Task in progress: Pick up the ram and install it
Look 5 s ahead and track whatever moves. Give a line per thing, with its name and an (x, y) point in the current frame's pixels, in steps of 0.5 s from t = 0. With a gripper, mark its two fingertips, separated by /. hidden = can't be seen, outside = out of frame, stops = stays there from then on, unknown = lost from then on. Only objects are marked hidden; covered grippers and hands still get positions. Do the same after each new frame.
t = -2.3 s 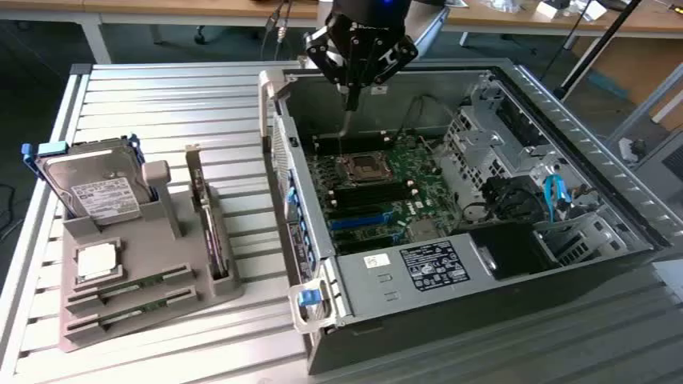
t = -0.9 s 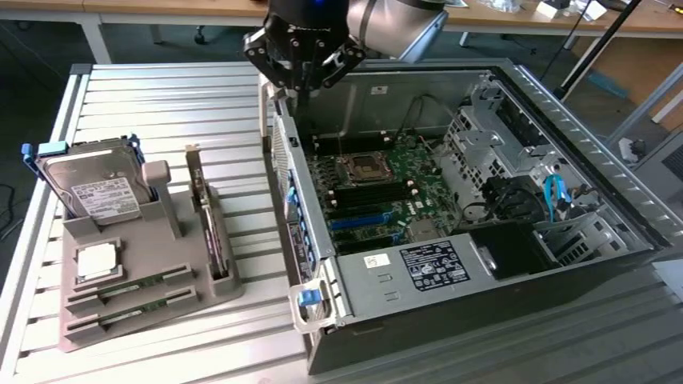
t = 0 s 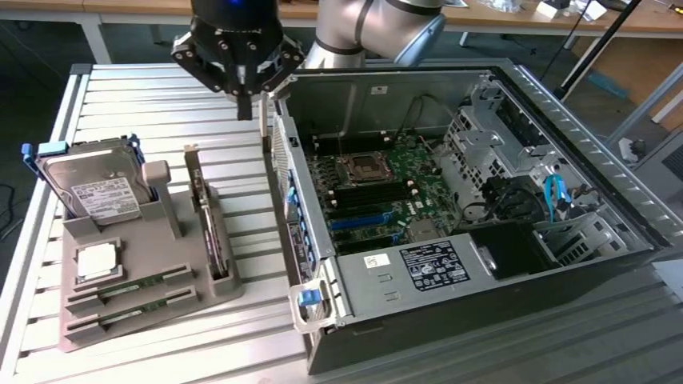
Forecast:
black two-finger gripper: (241, 119)/(249, 119) (208, 123)/(217, 123) (185, 125)/(193, 125) (170, 128)/(178, 127) (170, 136)/(178, 135) (169, 148)/(178, 147) (169, 161)/(177, 160) (169, 179)/(178, 178) (168, 197)/(178, 196) (168, 214)/(177, 212) (168, 224)/(177, 222)

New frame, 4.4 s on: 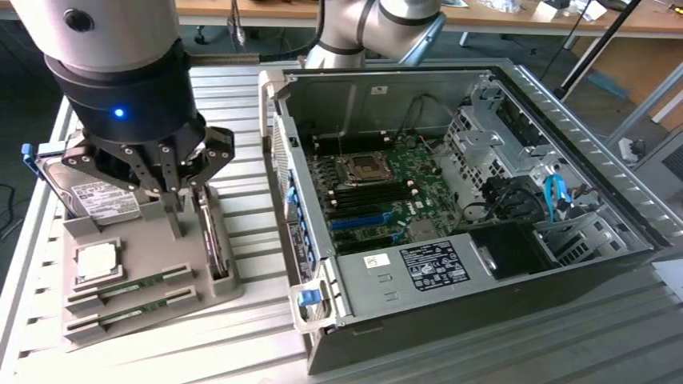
black two-finger gripper: (168, 212)/(177, 210) (168, 222)/(177, 220) (168, 224)/(177, 222) (168, 225)/(177, 222) (168, 226)/(178, 223) (169, 229)/(179, 226) (171, 233)/(180, 229) (172, 237)/(181, 233) (174, 241)/(182, 236) stops

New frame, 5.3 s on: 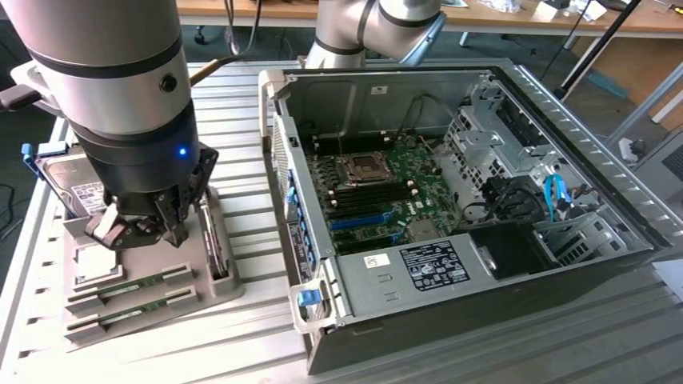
black two-finger gripper: (176, 246)/(184, 240) (177, 248)/(183, 241) (177, 249)/(183, 242) (178, 250)/(183, 243) (178, 251)/(182, 244) (178, 253)/(180, 245) (178, 253)/(179, 245) (178, 254)/(178, 245) (178, 254)/(177, 245) (176, 257)/(174, 246) (154, 262)/(154, 249)

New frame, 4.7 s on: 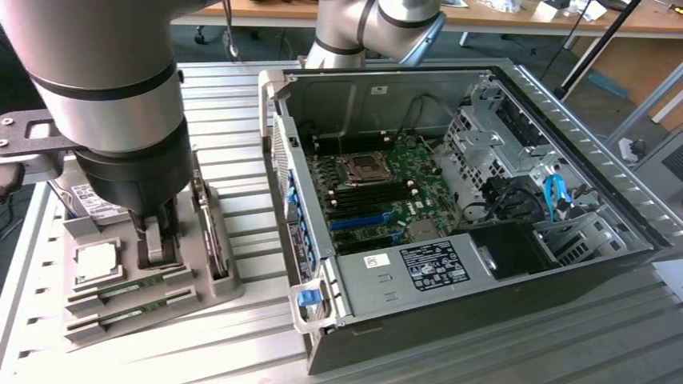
black two-finger gripper: (171, 259)/(170, 246) (143, 265)/(143, 250) (123, 271)/(123, 256) (123, 277)/(123, 262) (125, 283)/(125, 268) (128, 290)/(127, 275) (130, 300)/(129, 285) (132, 309)/(131, 294) (135, 315)/(132, 300) stops

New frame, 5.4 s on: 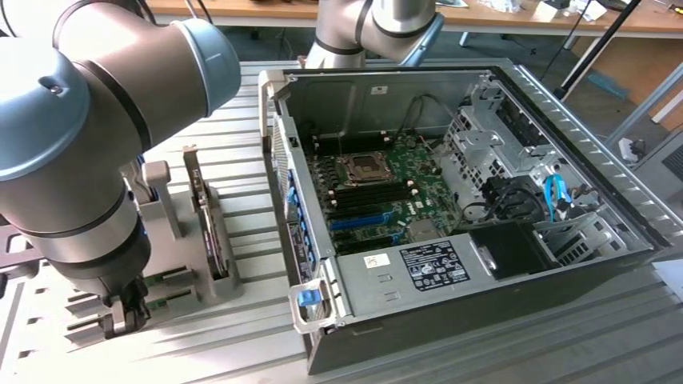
black two-finger gripper: (137, 316)/(132, 302) (138, 315)/(133, 302) (139, 315)/(134, 302) (139, 314)/(135, 302) (140, 313)/(136, 304) (139, 312)/(136, 306) (139, 310)/(137, 305) (139, 309)/(137, 304) (137, 306)/(135, 302) (135, 303)/(133, 299) (133, 300)/(131, 296)

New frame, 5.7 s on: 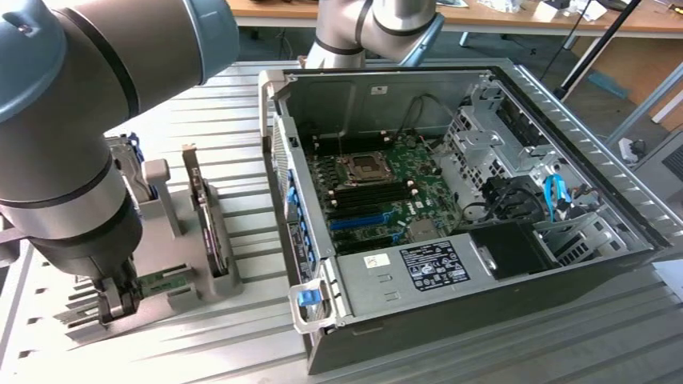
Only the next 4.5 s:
green RAM stick: (124, 298) (117, 292) (110, 287) (101, 278) (91, 267) (79, 255) (70, 243) (77, 239) (83, 235) (87, 233)
black two-finger gripper: (130, 297)/(128, 292) (125, 290)/(122, 286) (118, 285)/(116, 281) (109, 276)/(107, 271) (99, 265)/(97, 261) (87, 252)/(85, 247) (79, 240)/(77, 235) (86, 236)/(84, 231) (93, 232)/(91, 227) (97, 229)/(95, 224)

